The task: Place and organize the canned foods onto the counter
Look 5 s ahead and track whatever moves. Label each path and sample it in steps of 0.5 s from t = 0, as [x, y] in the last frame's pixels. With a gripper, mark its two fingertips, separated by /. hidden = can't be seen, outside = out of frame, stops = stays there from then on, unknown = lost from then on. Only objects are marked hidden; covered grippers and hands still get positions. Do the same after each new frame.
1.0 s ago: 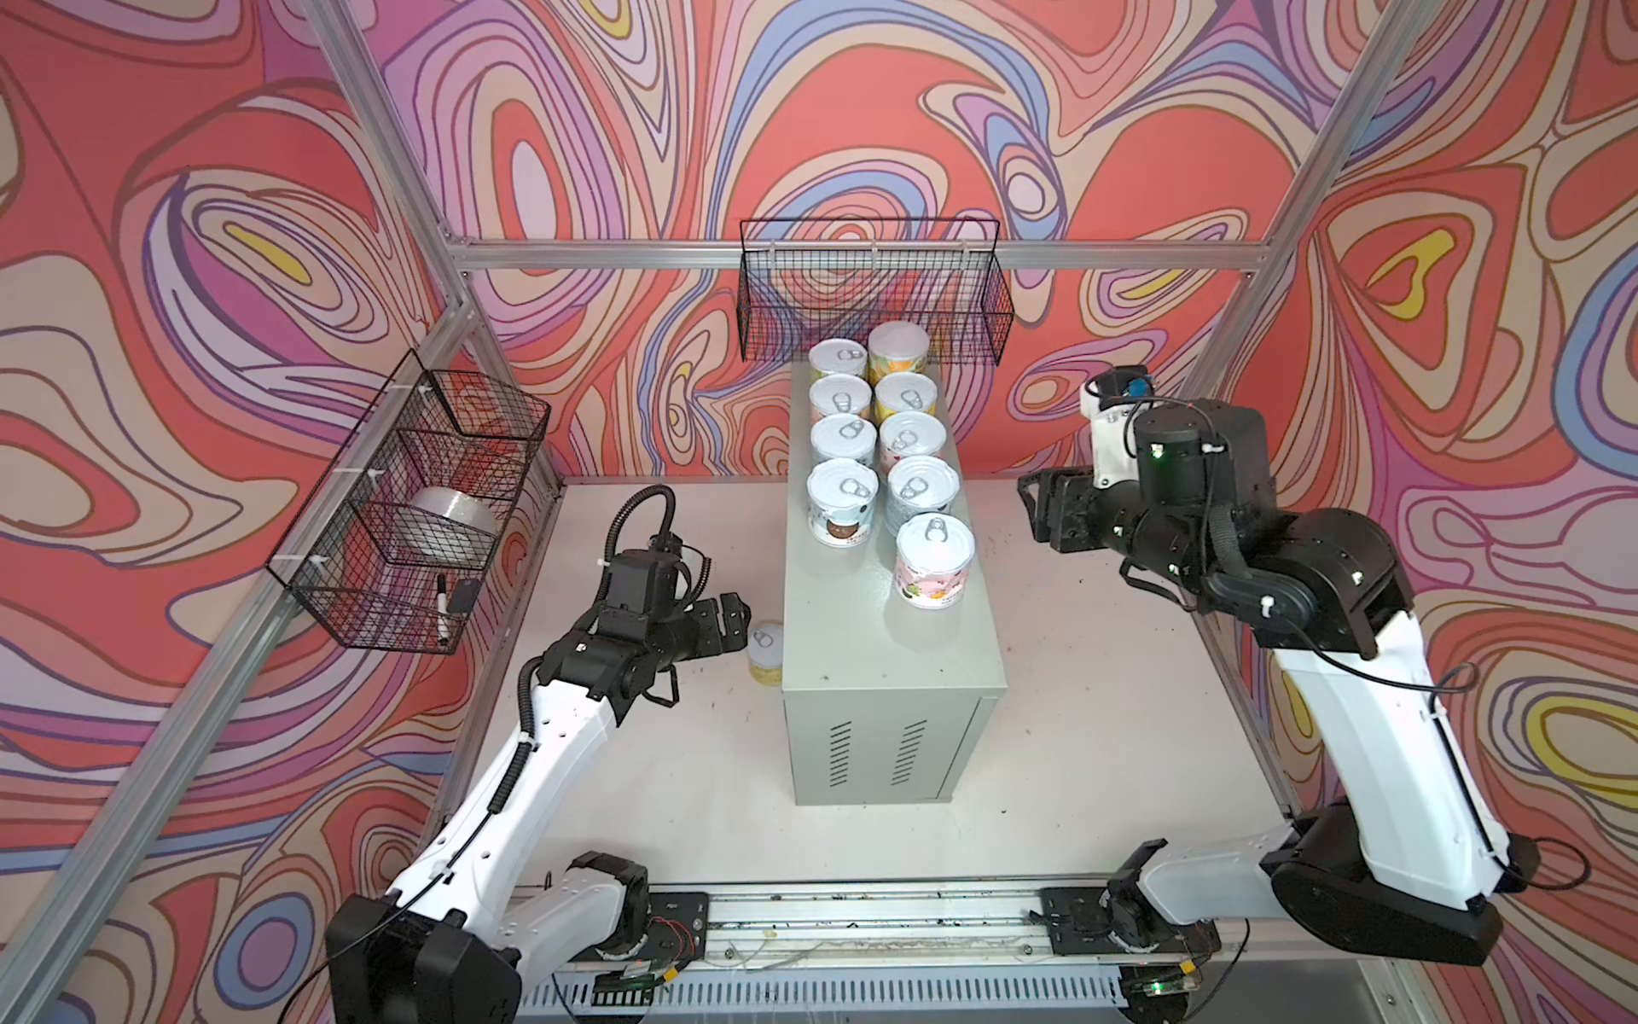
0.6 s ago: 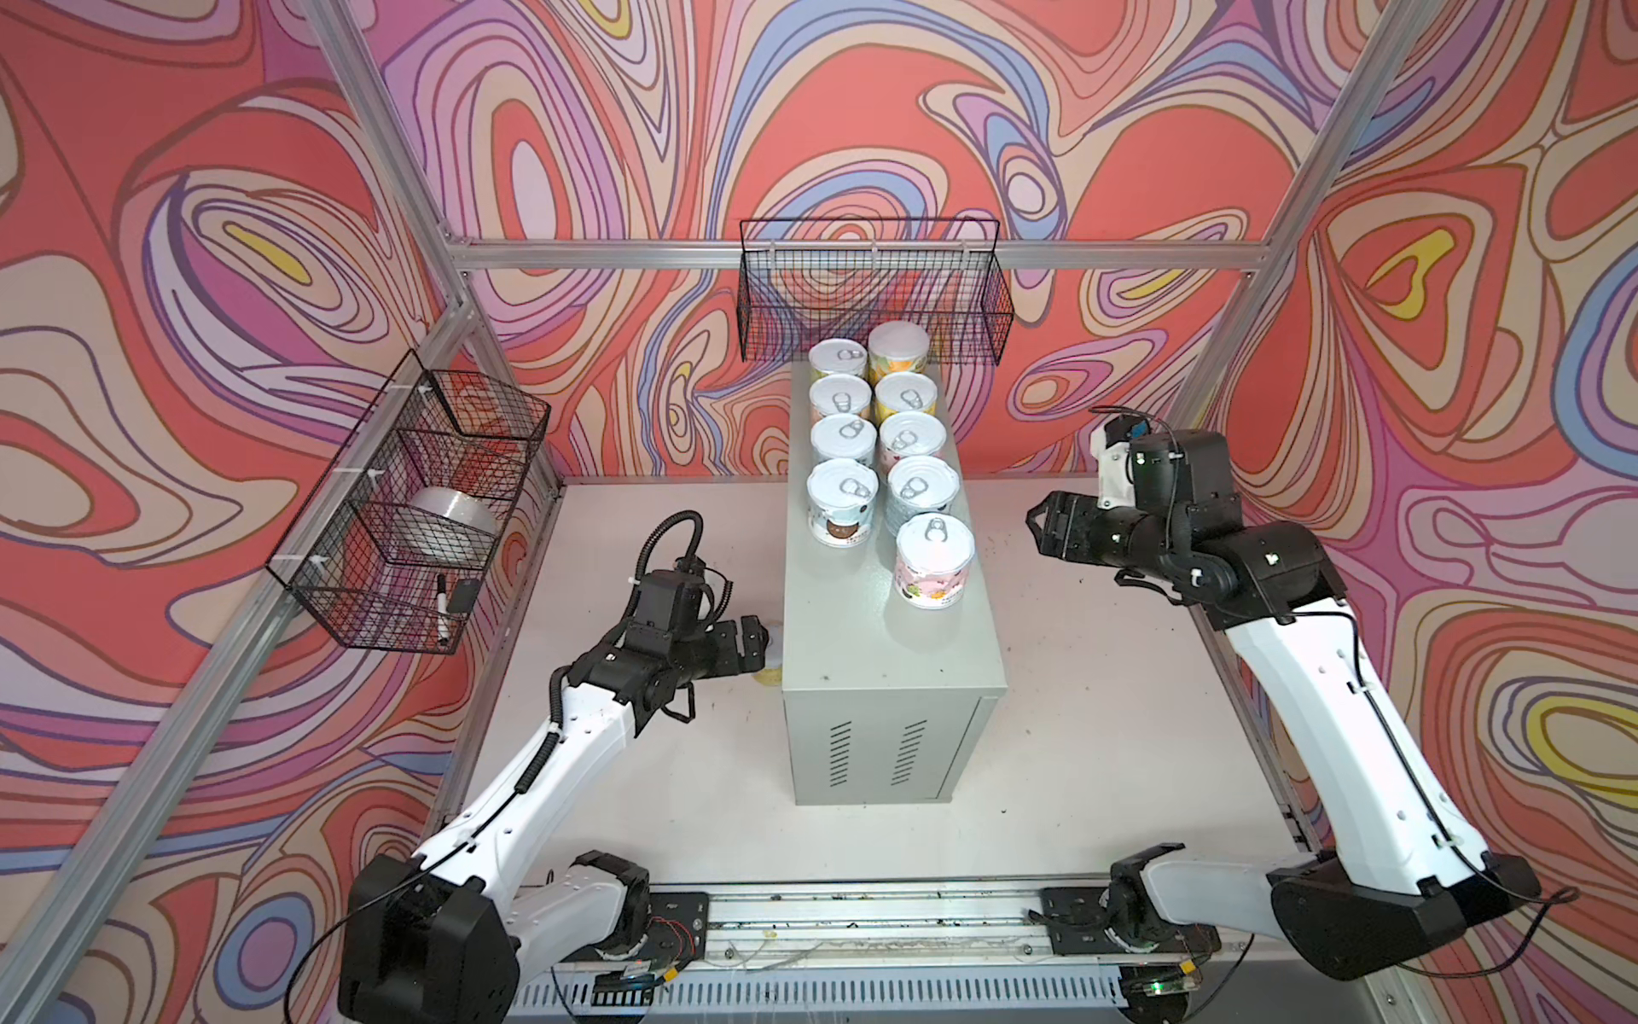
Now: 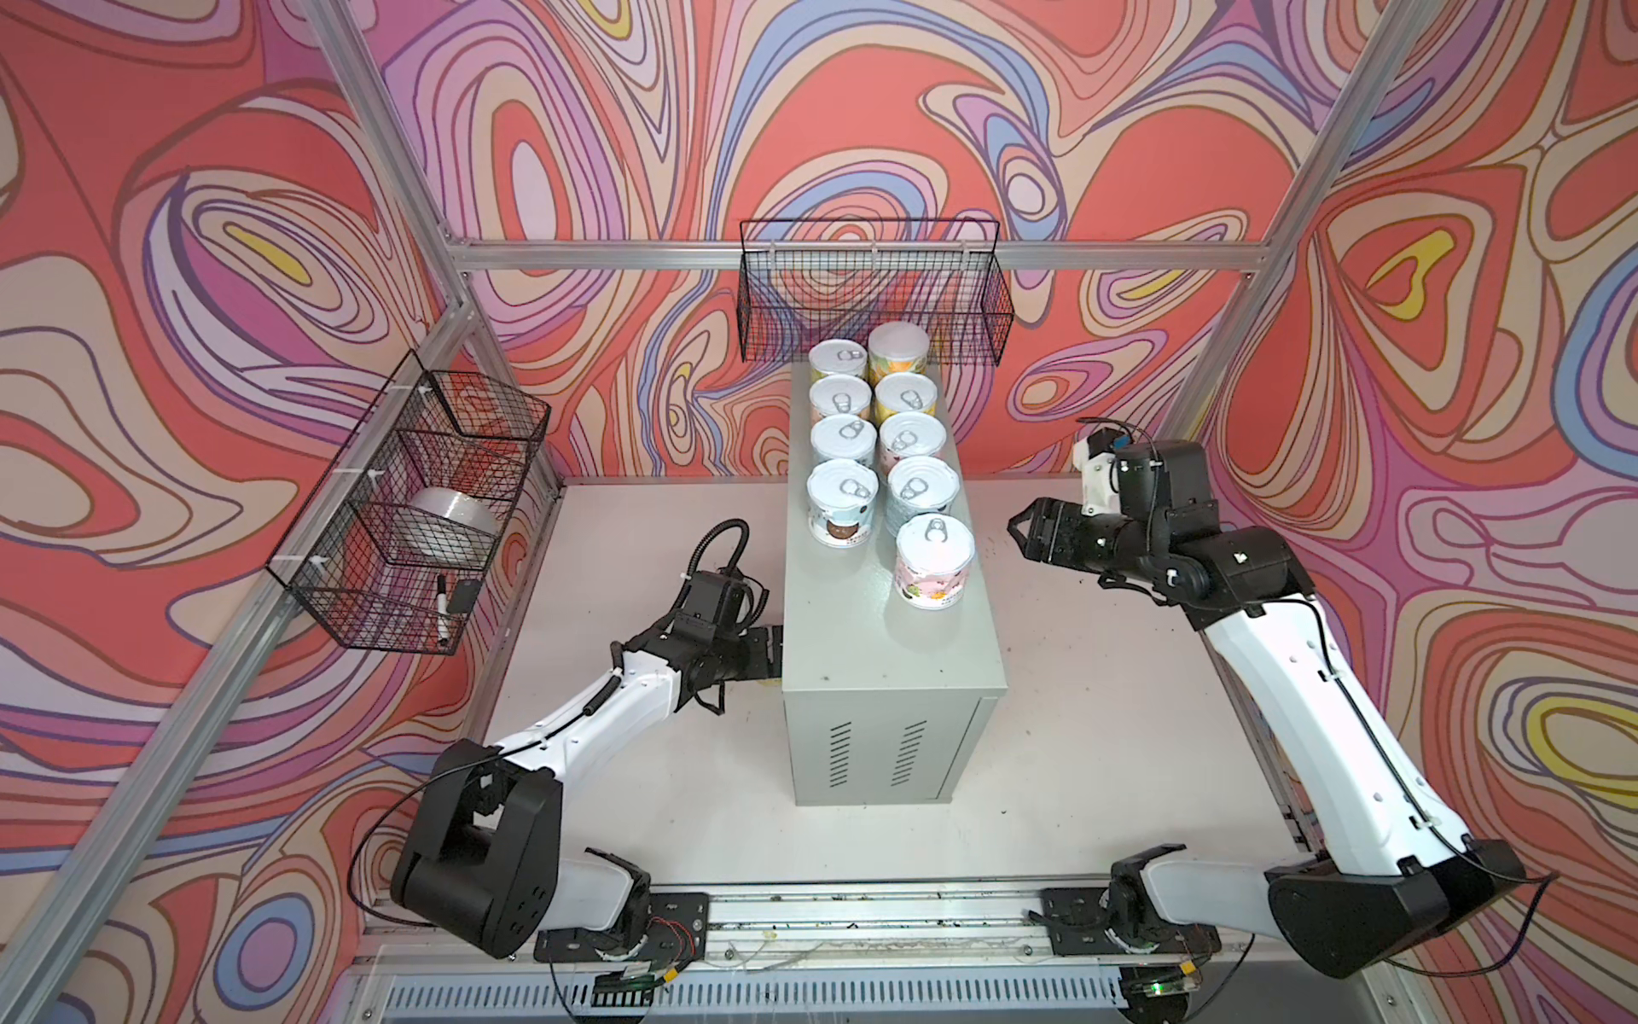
yellow can with white lid: hidden hidden hidden [764, 653] [744, 651] [722, 637] hidden hidden hidden hidden [827, 584]
robot's left gripper: [733, 655]/[791, 651] [735, 668]/[789, 665] [732, 647]/[786, 644] [740, 644]/[780, 643] [727, 653]/[769, 654] [681, 627]/[733, 631] [651, 587]/[711, 598] [709, 551]/[768, 574] [771, 551]/[827, 581] [809, 558]/[863, 590] [809, 546]/[877, 588]
robot's right gripper: [1011, 525]/[1059, 535] [1006, 528]/[1052, 539] [1002, 536]/[1048, 547] [996, 552]/[1041, 563] stops

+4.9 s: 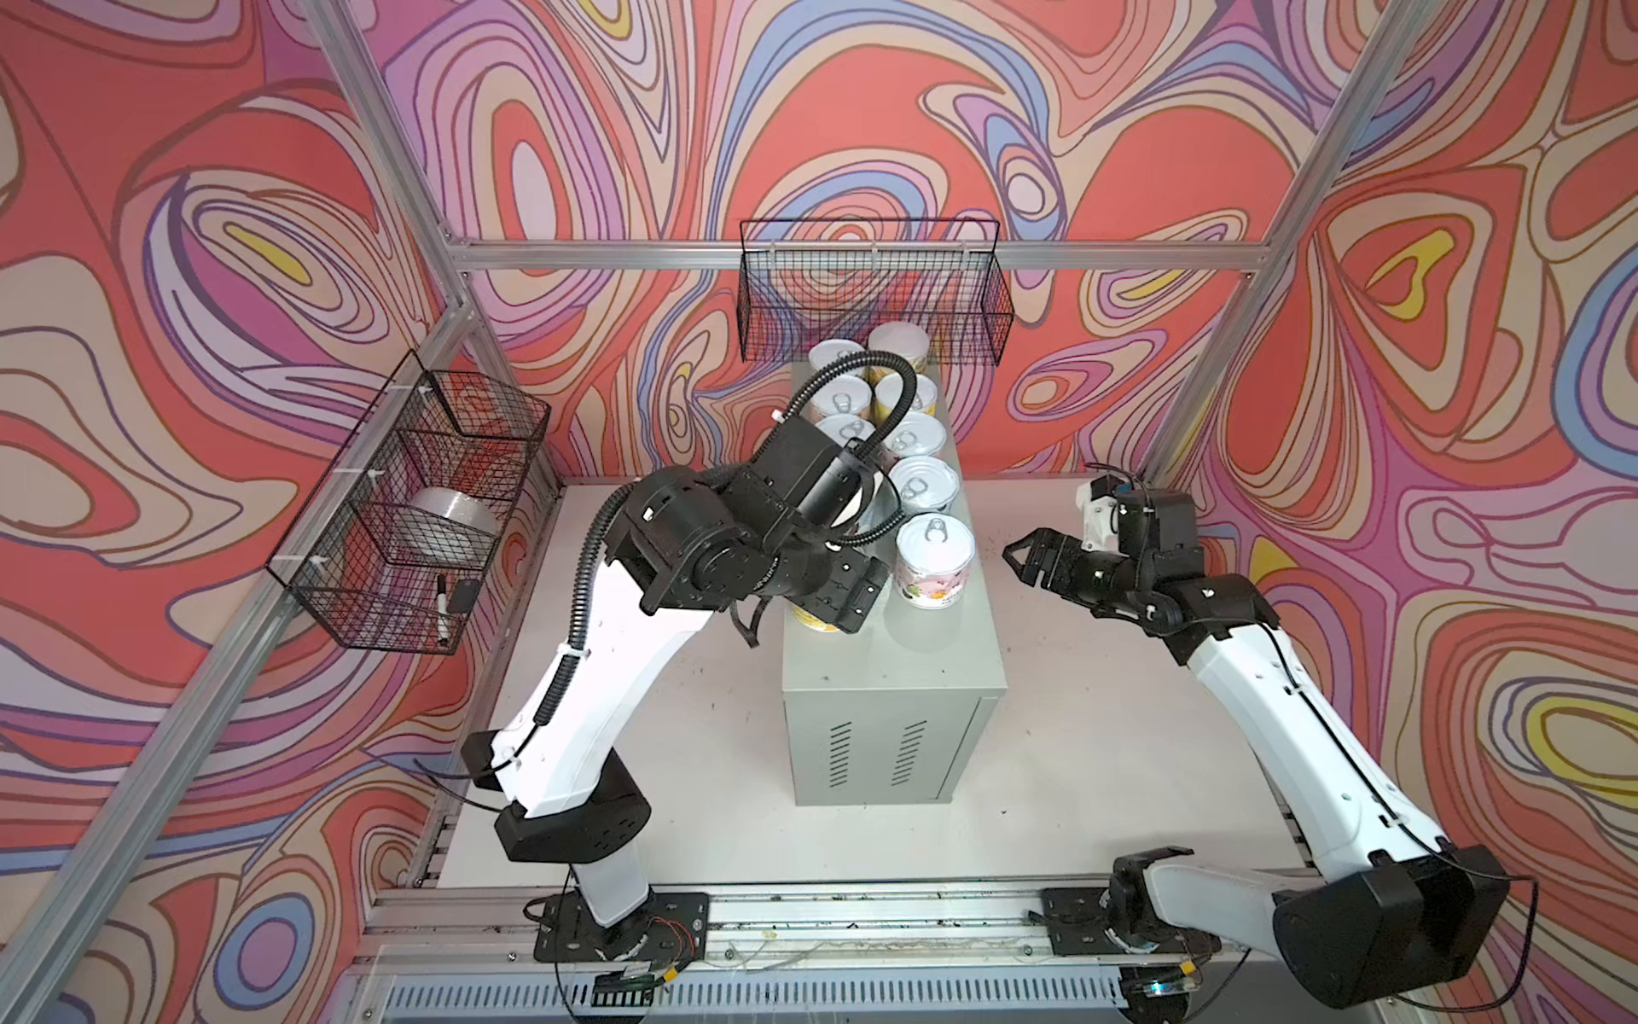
robot's left gripper: [807, 550]/[874, 591] [796, 523]/[868, 568] [742, 566]/[797, 606] [768, 577]/[806, 602] [795, 571]/[829, 594] [808, 571]/[839, 595] [814, 571]/[842, 593] [704, 535]/[789, 570] [627, 619]/[700, 616] [575, 673]/[636, 652] [613, 627]/[676, 619]
robot's right gripper: [1006, 552]/[1051, 571] [1006, 551]/[1051, 570] [1007, 550]/[1052, 569] [1006, 551]/[1051, 569] [1005, 551]/[1048, 569] [1004, 549]/[1047, 567] [1002, 549]/[1045, 567] [1005, 548]/[1055, 567] [1028, 554]/[1087, 569] [1021, 563]/[1080, 570] [1022, 600]/[1079, 603]

